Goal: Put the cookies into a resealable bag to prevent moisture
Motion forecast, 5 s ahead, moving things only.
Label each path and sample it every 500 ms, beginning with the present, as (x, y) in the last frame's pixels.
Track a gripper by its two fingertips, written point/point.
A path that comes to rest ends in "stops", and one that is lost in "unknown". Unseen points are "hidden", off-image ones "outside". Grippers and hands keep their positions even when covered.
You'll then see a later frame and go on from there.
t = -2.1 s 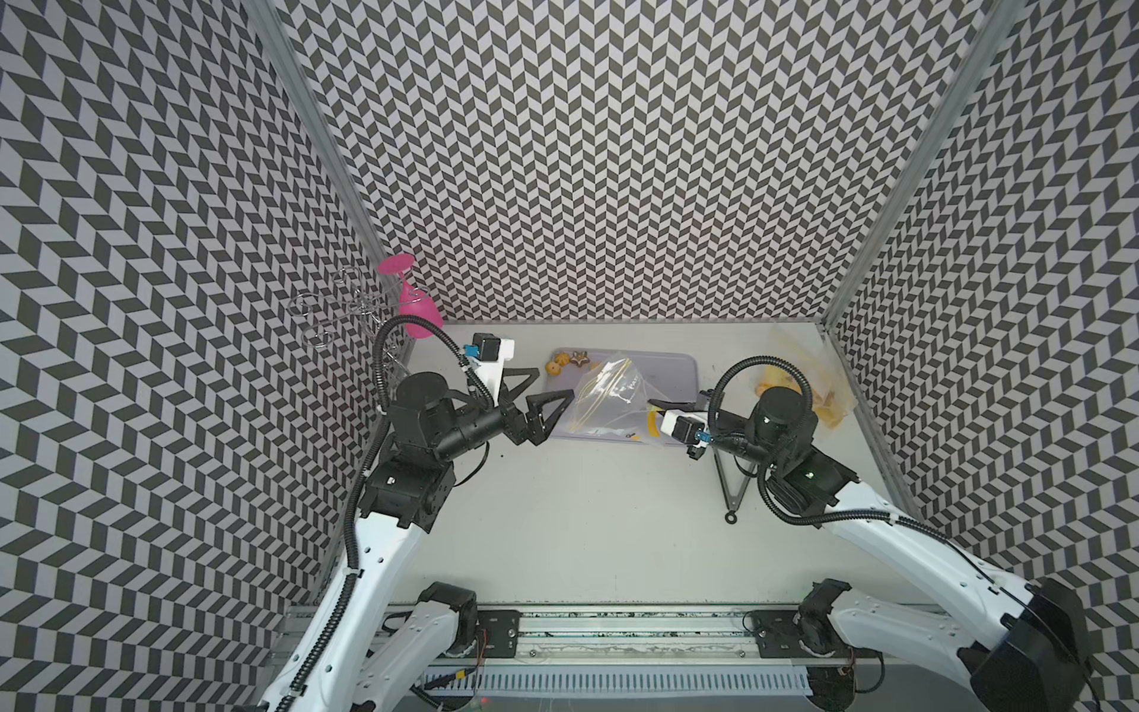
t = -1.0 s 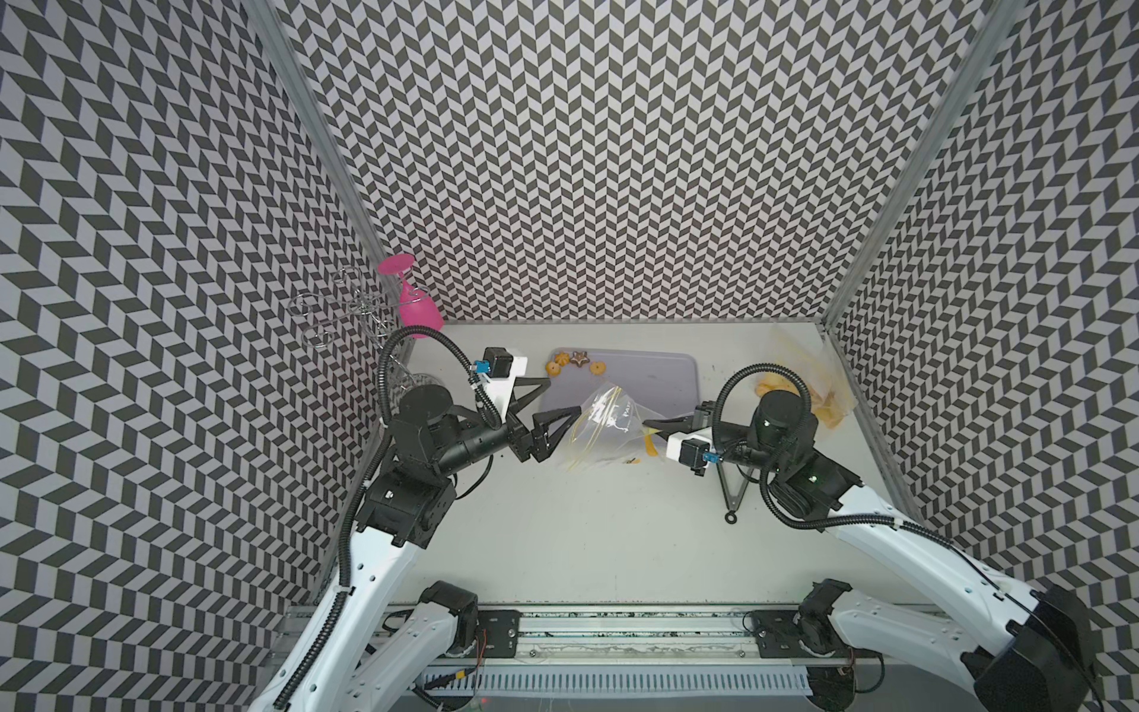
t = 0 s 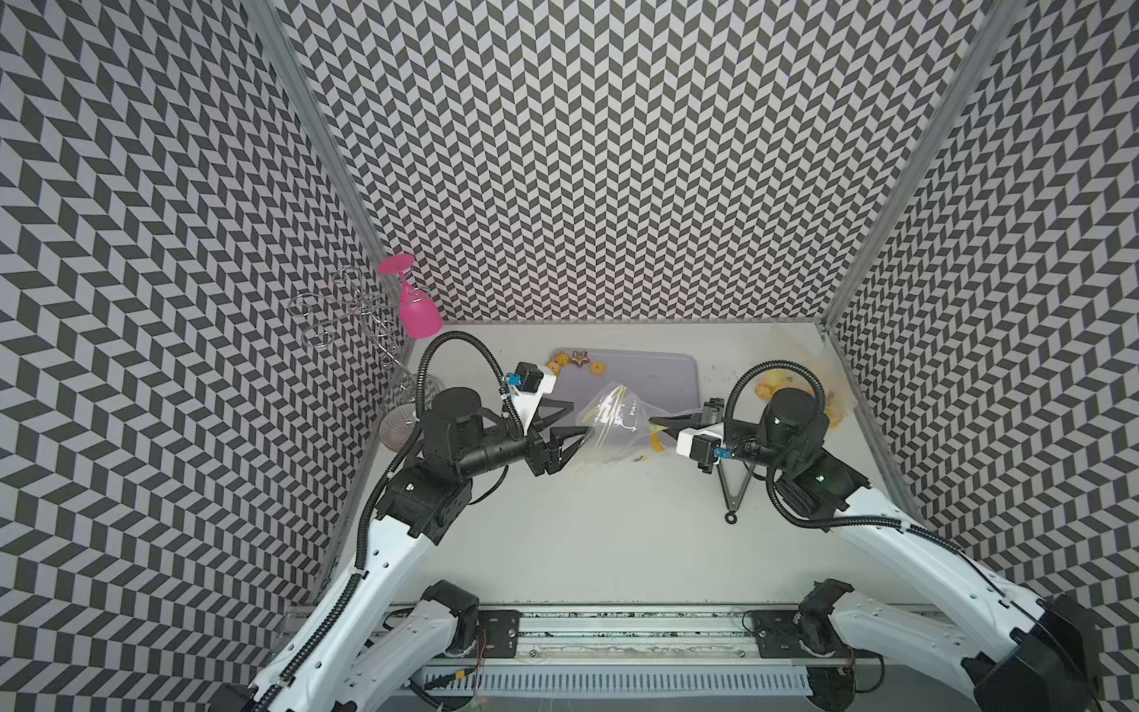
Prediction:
clear resealable bag: (618, 427) (617, 428) (616, 429) (549, 409) (502, 390) (494, 391) (486, 396) (495, 406) (509, 420) stops
left gripper: (573, 406)/(589, 431) (583, 419)/(588, 427) (589, 420)/(591, 424) (535, 405)/(539, 407) (489, 393)/(495, 393) (481, 392)/(487, 392) (478, 393)/(483, 393) (491, 403)/(497, 403) (510, 418)/(516, 418) stops
right gripper: (650, 418)/(651, 424) (650, 418)/(652, 424) (650, 418)/(653, 425) (646, 413)/(652, 426) (616, 412)/(625, 428) (588, 423)/(598, 439) (574, 435)/(585, 451) (584, 438)/(594, 455) (645, 460)/(650, 480) (707, 486)/(709, 507) (716, 484)/(726, 503)

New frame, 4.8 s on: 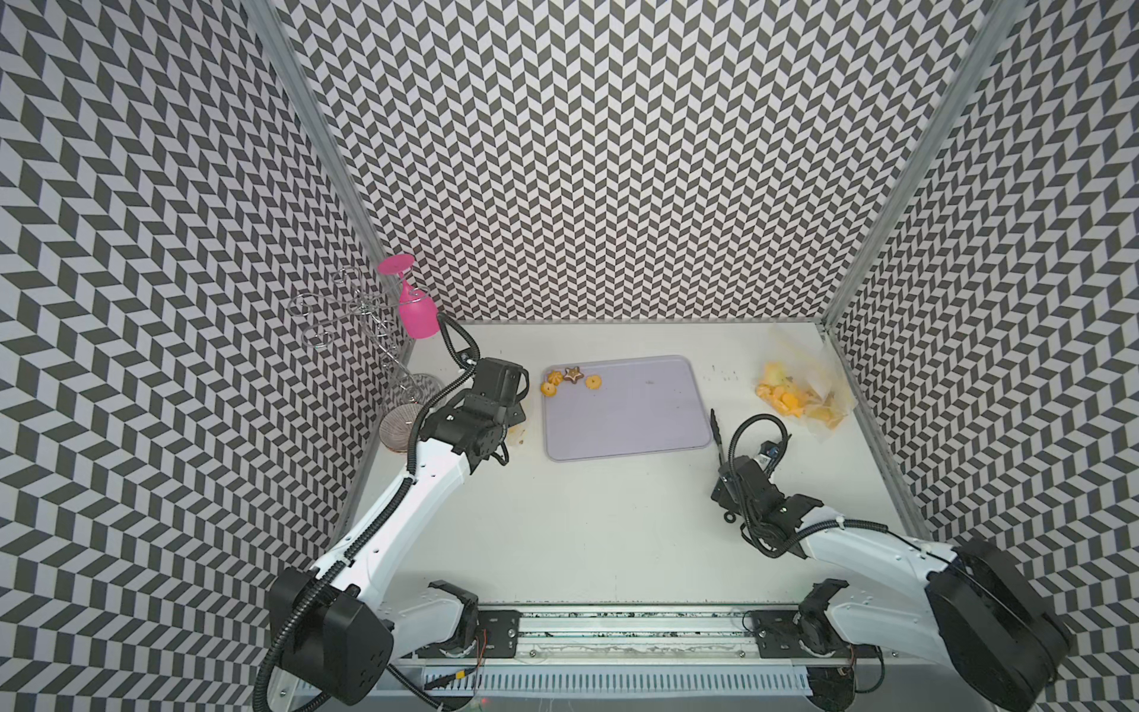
clear resealable bag: (504, 420) (504, 420) (504, 420) (497, 414) (490, 405) (488, 402) (488, 402) (486, 399) (503, 402) (505, 411) (503, 411)
black kitchen tongs: (737, 465) (737, 465) (737, 465) (730, 451) (688, 435) (653, 442) (657, 450) (658, 433) (648, 406) (638, 407) (625, 405)
left gripper: (507, 420)/(513, 420) (508, 420)/(513, 420) (509, 420)/(514, 420) (503, 414)/(508, 414) (495, 405)/(500, 405) (493, 402)/(498, 402) (493, 402)/(498, 402) (498, 388)/(503, 388) (529, 383)/(534, 383) (524, 392)/(529, 392) (518, 393)/(524, 393)
right gripper: (717, 486)/(724, 507) (715, 481)/(728, 497) (712, 477)/(731, 486) (720, 470)/(735, 472) (695, 458)/(706, 453) (663, 455)/(671, 447) (663, 462)/(672, 453) (667, 447)/(674, 438) (655, 423)/(665, 416) (645, 423)/(658, 416) (633, 421)/(647, 411)

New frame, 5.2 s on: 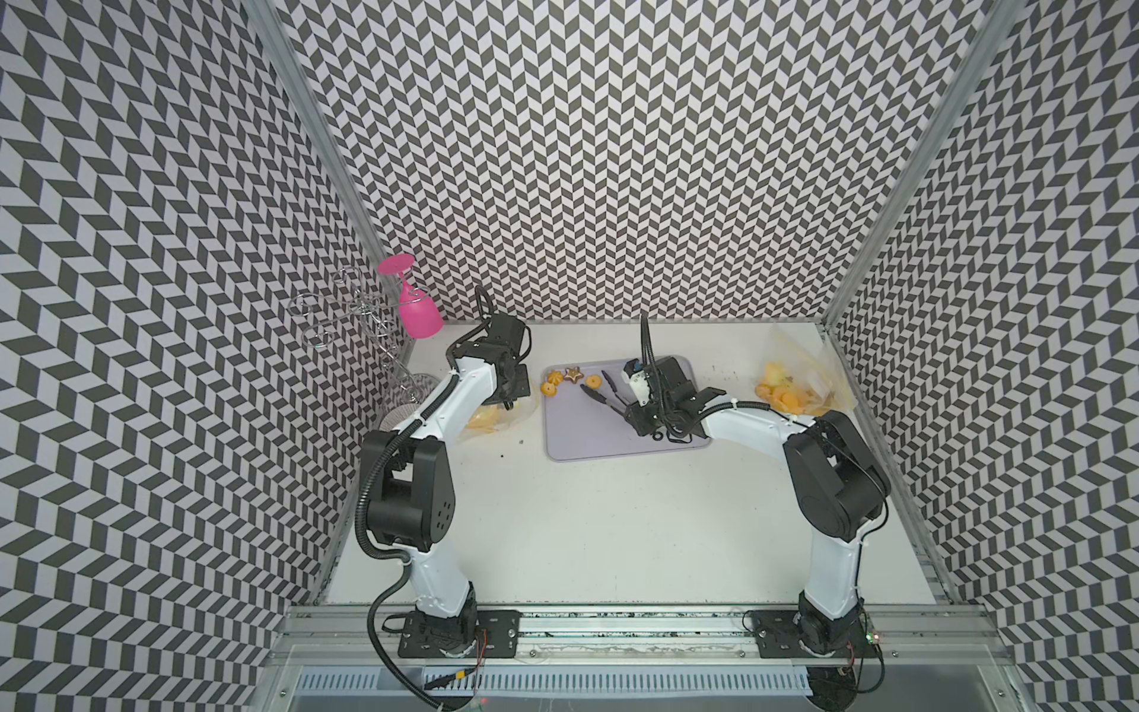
black kitchen tongs: (619, 404) (625, 406) (625, 404) (605, 414) (590, 422) (596, 420) (607, 410) (602, 398) (593, 394) (597, 398) (616, 396)
round orange cookie: (594, 381) (600, 381) (593, 368) (566, 384) (542, 399) (531, 408) stops
right gripper: (628, 420)/(643, 409) (634, 420)/(644, 413) (639, 424)/(650, 415) (620, 431)/(630, 422) (606, 436)/(615, 427) (612, 434)/(622, 424) (618, 424)/(629, 416) (609, 413)/(621, 405) (600, 408)/(612, 399) (605, 412)/(616, 404) (627, 414)/(638, 407)

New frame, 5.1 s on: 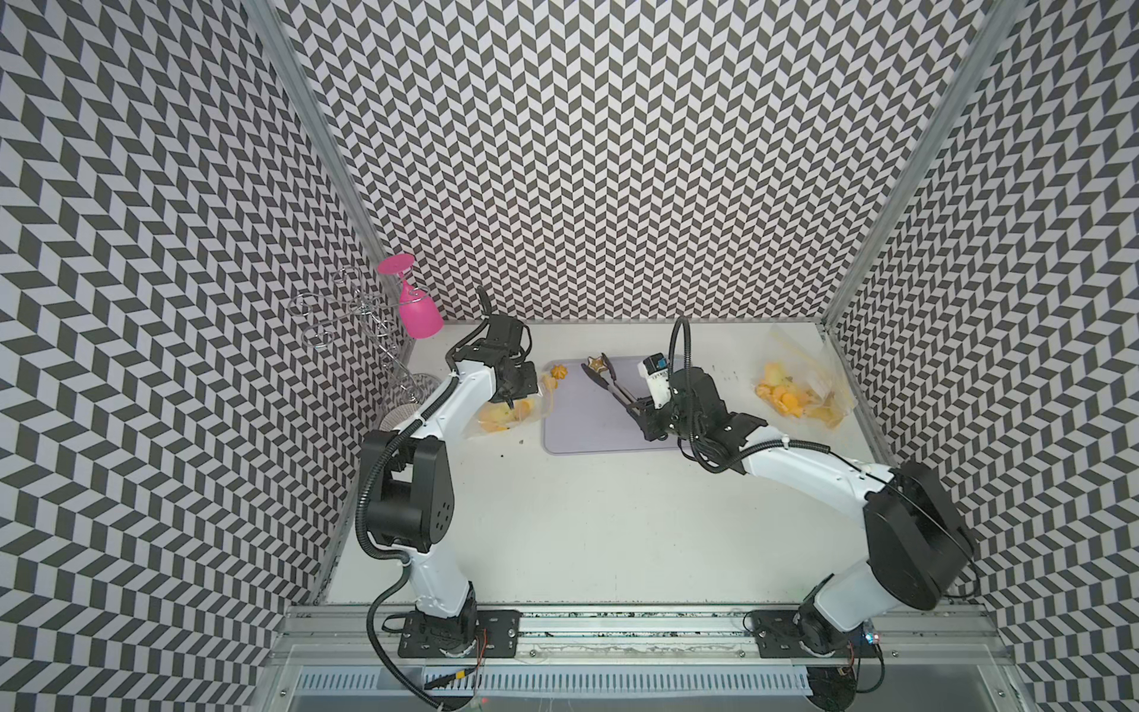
clear resealable bag: (509, 409) (514, 406) (518, 404) (516, 403) (510, 402) (507, 401) (507, 401) (508, 400) (513, 399) (524, 400) (532, 402)
black kitchen tongs: (621, 395) (591, 413) (587, 419) (596, 417) (602, 411) (583, 408) (577, 408) (575, 406) (591, 410) (612, 410) (606, 414)
round orange cookie: (550, 381) (550, 381) (550, 381) (550, 381) (550, 381) (550, 381) (550, 381) (552, 382) (569, 381) (585, 374) (569, 377)
brown star cookie: (596, 365) (559, 381) (539, 400) (523, 409) (512, 407) (507, 406) (507, 406) (507, 406) (510, 407) (519, 412) (525, 415)
right gripper: (632, 415)/(643, 408) (609, 431)/(619, 422) (603, 434)/(613, 425) (612, 435)/(623, 425) (615, 433)/(627, 423) (593, 425)/(605, 416) (584, 420)/(596, 413) (585, 421)/(595, 414) (602, 428)/(613, 420) (626, 431)/(637, 423) (625, 435)/(636, 426)

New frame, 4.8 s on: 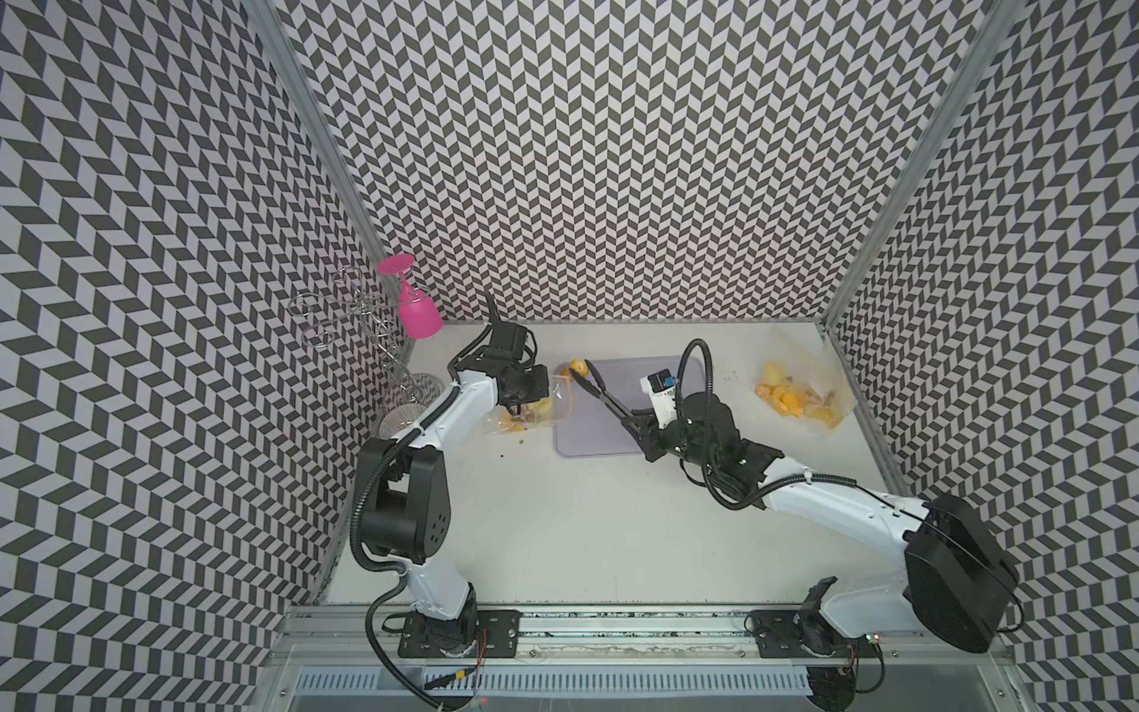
black kitchen tongs: (614, 408) (594, 424) (600, 419) (615, 409) (601, 398) (589, 393) (599, 397) (619, 407) (637, 416) (642, 420) (648, 425)
round orange cookie: (578, 367) (555, 393) (543, 403) (533, 395) (530, 393) (530, 393) (535, 396) (543, 402) stops
round orange cookie: (569, 374) (569, 374) (569, 374) (569, 374) (569, 374) (569, 374) (578, 375) (592, 377) (598, 381) (574, 392) (549, 402)
left gripper: (541, 390)/(546, 390) (543, 390)/(548, 390) (537, 387)/(543, 387) (523, 379)/(529, 379) (520, 377)/(525, 377) (520, 377)/(525, 377) (527, 380)/(532, 380) (539, 384)/(544, 384) stops
right gripper: (634, 431)/(644, 422) (612, 441)/(623, 433) (616, 438)/(628, 428) (627, 428)/(639, 420) (608, 415)/(620, 408) (596, 409)/(607, 401) (608, 415)/(619, 408) (631, 428)/(642, 419) (651, 439)/(662, 430) (658, 444)/(669, 435) (666, 449)/(677, 440)

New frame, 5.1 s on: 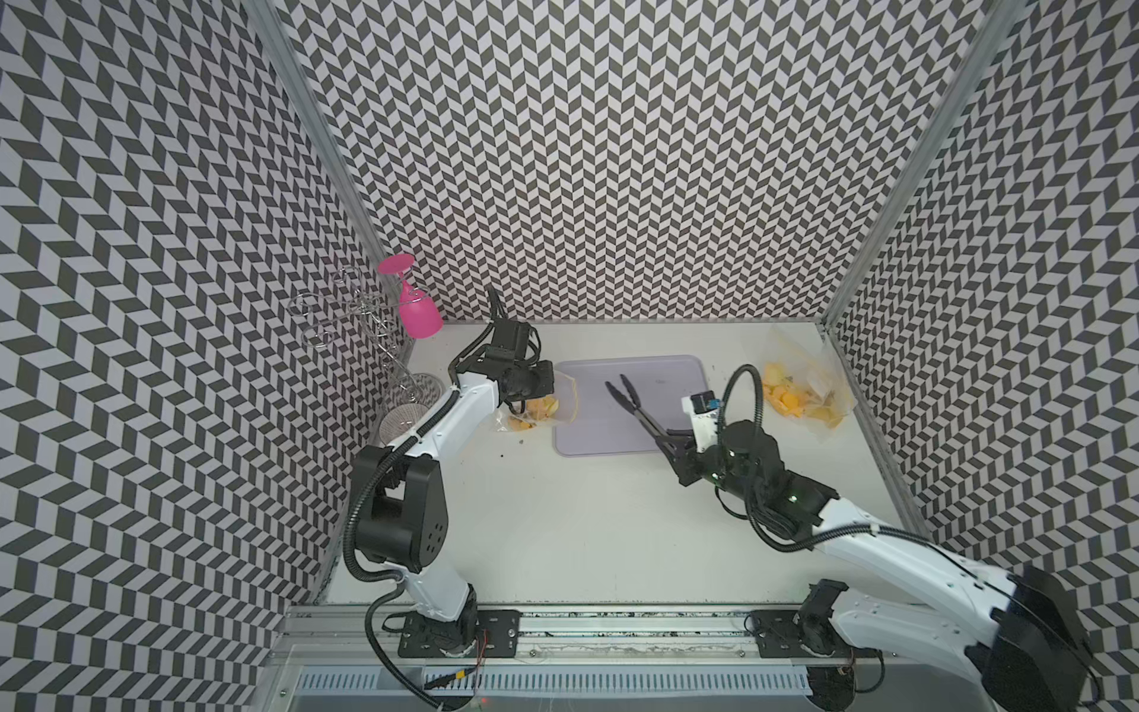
clear resealable bag: (537, 402) (571, 431) (605, 460) (625, 477) (627, 476) stops
black kitchen tongs: (650, 425) (684, 441) (719, 457) (740, 466) stops
round orange cookie: (539, 409) (582, 443) (624, 476) (650, 497) stops
round orange cookie: (548, 406) (589, 439) (630, 472) (655, 491) stops
round orange cookie: (545, 404) (586, 438) (627, 473) (651, 493) stops
brown star cookie: (527, 415) (565, 447) (603, 479) (626, 498) stops
left gripper: (546, 384)/(552, 384) (574, 408)/(579, 407) (602, 432)/(606, 430) (620, 447)/(624, 443) (622, 447)/(626, 443) (621, 446)/(626, 442) (614, 450)/(622, 451) (601, 463)/(617, 476) (598, 469)/(616, 485) (607, 470)/(618, 477) (614, 472)/(619, 473)
right gripper: (667, 450)/(678, 441) (685, 443)/(697, 451) (703, 437)/(715, 461) (699, 434)/(714, 466) (662, 438)/(682, 466) (643, 435)/(662, 459) (647, 431)/(659, 448) (657, 432)/(664, 443) stops

